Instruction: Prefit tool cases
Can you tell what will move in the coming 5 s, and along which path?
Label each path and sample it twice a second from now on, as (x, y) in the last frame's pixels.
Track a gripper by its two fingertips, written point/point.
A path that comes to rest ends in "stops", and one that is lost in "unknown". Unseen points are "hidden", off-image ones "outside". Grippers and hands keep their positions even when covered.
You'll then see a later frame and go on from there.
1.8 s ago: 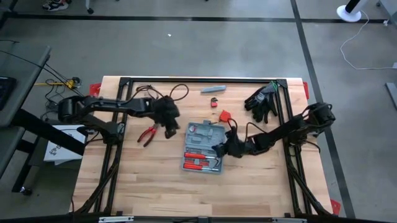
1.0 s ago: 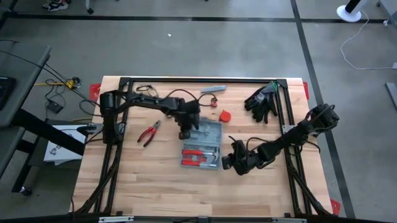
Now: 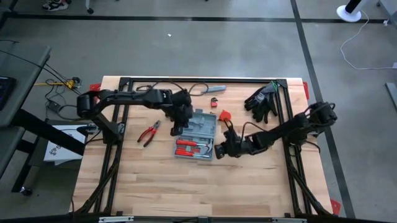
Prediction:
robot's left gripper: (188, 127)/(188, 127) (188, 135)/(188, 135) (188, 135)/(188, 135) (187, 135)/(187, 135) (186, 135)/(186, 135) (181, 140)/(181, 140) (179, 140)/(179, 140) (185, 136)/(185, 142) (187, 136)/(187, 142) (185, 142)/(184, 147) (183, 141)/(183, 143)

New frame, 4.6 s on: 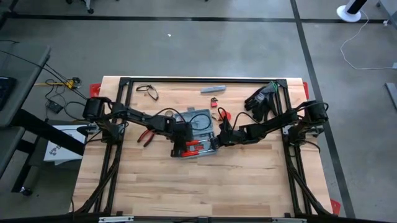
grey plastic tool case: (196, 133) (196, 132) (195, 130) (195, 129) (195, 129) (195, 128) (201, 125) (203, 124) (200, 123) (198, 119) (197, 118)
red-handled hammer: (196, 142) (195, 141) (195, 139) (194, 138) (194, 138) (194, 138) (197, 135) (198, 133) (198, 132) (197, 127) (197, 126)
red-handled screwdriver: (196, 153) (195, 151) (194, 149) (193, 148) (193, 148) (193, 148) (193, 143) (194, 141) (195, 141) (197, 137) (197, 136)
robot's left gripper: (184, 142)/(184, 146) (184, 140)/(184, 142) (185, 136)/(185, 136) (186, 136)/(186, 136) (186, 135)/(185, 140) (186, 131)/(184, 138) (186, 124)/(186, 130) (186, 127)/(186, 130) (189, 129)/(189, 130) (189, 120)/(189, 120) (188, 114)/(188, 114)
robot's right gripper: (215, 141)/(215, 141) (212, 140)/(212, 140) (211, 129)/(211, 129) (208, 137)/(208, 137) (210, 141)/(210, 141) (210, 141)/(210, 141) (210, 141)/(210, 141) (210, 141)/(210, 141) (207, 138)/(207, 138) (208, 126)/(208, 126) (214, 121)/(214, 121)

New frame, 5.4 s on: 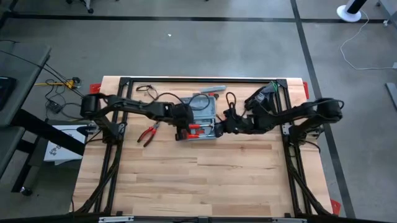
red-handled hammer: (197, 126) (197, 127) (197, 128) (198, 127) (199, 127) (195, 123) (175, 112) (149, 108) (148, 114) stops
robot's left gripper: (188, 125)/(188, 125) (189, 125)/(189, 126) (191, 123)/(190, 130) (189, 117)/(189, 124) (189, 125)/(189, 128) (190, 123)/(190, 124) (170, 109)/(171, 111) (143, 110)/(144, 112) (140, 111)/(143, 115) (141, 110)/(143, 115) (153, 112)/(156, 117)
robot's right gripper: (215, 124)/(215, 124) (211, 131)/(211, 131) (211, 133)/(211, 133) (211, 135)/(211, 135) (210, 135)/(210, 135) (207, 126)/(207, 126) (211, 116)/(211, 116) (213, 118)/(213, 118) stops

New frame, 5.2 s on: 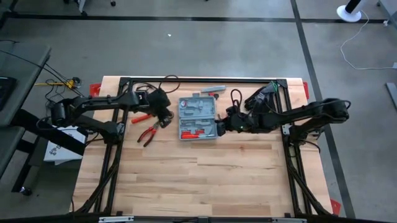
grey plastic tool case: (198, 118) (198, 118) (198, 118) (195, 119) (193, 121) (191, 122) (191, 123) (191, 124) (192, 125) (193, 126) (194, 128)
red-handled screwdriver: (197, 136) (197, 136) (197, 136) (195, 138) (193, 139) (191, 140) (192, 141) (193, 142) (193, 143) (195, 145) (196, 146)
thin clear tester screwdriver: (190, 123) (190, 123) (190, 123) (188, 124) (186, 126) (184, 127) (184, 128) (179, 126) (167, 121) (158, 123) (149, 127)
robot's left gripper: (167, 111)/(170, 115) (178, 120)/(179, 124) (178, 122)/(179, 127) (181, 120)/(182, 125) (182, 119)/(183, 124) (181, 120)/(181, 126) (182, 122)/(181, 130) (181, 126)/(181, 127) (165, 120)/(165, 121) (145, 117)/(146, 120) (146, 116)/(149, 121)
robot's right gripper: (216, 121)/(216, 121) (207, 122)/(207, 122) (203, 124)/(203, 124) (201, 123)/(201, 123) (203, 123)/(203, 123) (201, 128)/(201, 128) (201, 129)/(201, 129) (201, 130)/(201, 130) (202, 130)/(202, 130) stops

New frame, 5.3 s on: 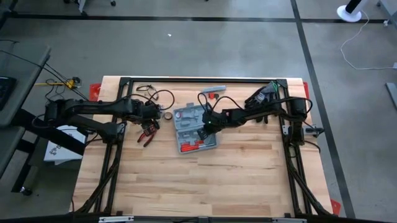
robot's left gripper: (147, 116)/(150, 121) (147, 116)/(150, 121) (147, 116)/(150, 121) (147, 116)/(150, 121) (147, 116)/(150, 121) (147, 116)/(150, 121) (147, 116)/(150, 121) (162, 113)/(165, 117) (174, 110)/(178, 114) (177, 108)/(181, 112) (181, 121)/(183, 125)
robot's right gripper: (203, 131)/(203, 131) (204, 109)/(204, 109) (208, 107)/(208, 107) (208, 105)/(208, 105) (209, 105)/(209, 105) (209, 104)/(209, 104) (210, 114)/(210, 114) (210, 124)/(210, 124) (211, 135)/(211, 135) (209, 148)/(209, 148) (210, 143)/(210, 143)

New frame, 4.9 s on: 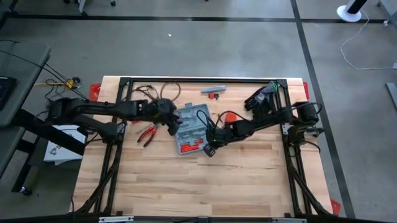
grey plastic tool case: (194, 129) (193, 128) (192, 126) (191, 125) (191, 124) stops
red-handled screwdriver: (197, 147) (196, 149) (196, 152) (201, 155) (214, 151) (220, 149) (248, 126) hidden (252, 126) stops
robot's left gripper: (180, 118)/(183, 122) (185, 136)/(187, 140) (185, 143)/(185, 148) (184, 142)/(186, 149) (185, 142)/(187, 149) (186, 138)/(188, 145) (185, 138)/(187, 145) (186, 135)/(187, 143) (180, 131)/(180, 140) (181, 134)/(181, 143) (180, 137)/(180, 140)
robot's right gripper: (209, 144)/(209, 144) (211, 144)/(211, 144) (207, 144)/(207, 144) (206, 142)/(206, 142) (206, 137)/(206, 137) (213, 150)/(213, 150) (220, 147)/(220, 147) (208, 145)/(208, 145) (203, 140)/(203, 140) (203, 136)/(203, 136) (203, 136)/(203, 136)

